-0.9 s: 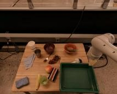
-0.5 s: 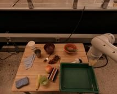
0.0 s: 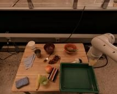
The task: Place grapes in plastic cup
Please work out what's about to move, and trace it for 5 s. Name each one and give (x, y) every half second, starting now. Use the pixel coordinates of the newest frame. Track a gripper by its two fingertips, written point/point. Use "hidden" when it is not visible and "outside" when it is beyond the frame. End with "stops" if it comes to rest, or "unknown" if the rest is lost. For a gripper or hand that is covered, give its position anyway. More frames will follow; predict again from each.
robot's right gripper: (90, 67)/(87, 56) (90, 67)/(87, 56) (90, 67)/(87, 56) (88, 64)/(84, 54) (76, 61)/(73, 53) (70, 61)/(66, 53) (66, 61)/(62, 53) (65, 61)/(61, 53) (65, 61)/(61, 54) (63, 62)/(59, 55) (61, 61)/(57, 54)

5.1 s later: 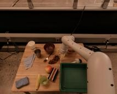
bunch of dark red grapes: (54, 60) (53, 59) (53, 59) (52, 58) (50, 62) (48, 65) (48, 66) (47, 72) (46, 74) (46, 75) (46, 76)
robot's right gripper: (61, 61)/(57, 54) (58, 61)/(55, 55) (56, 60)/(55, 59) (55, 58)/(55, 57) (52, 61)/(52, 61) (51, 63)/(50, 63) (50, 65)/(50, 64) (50, 69)/(49, 69) (49, 73)/(47, 72) (51, 75)/(43, 71) (53, 76)/(41, 70)

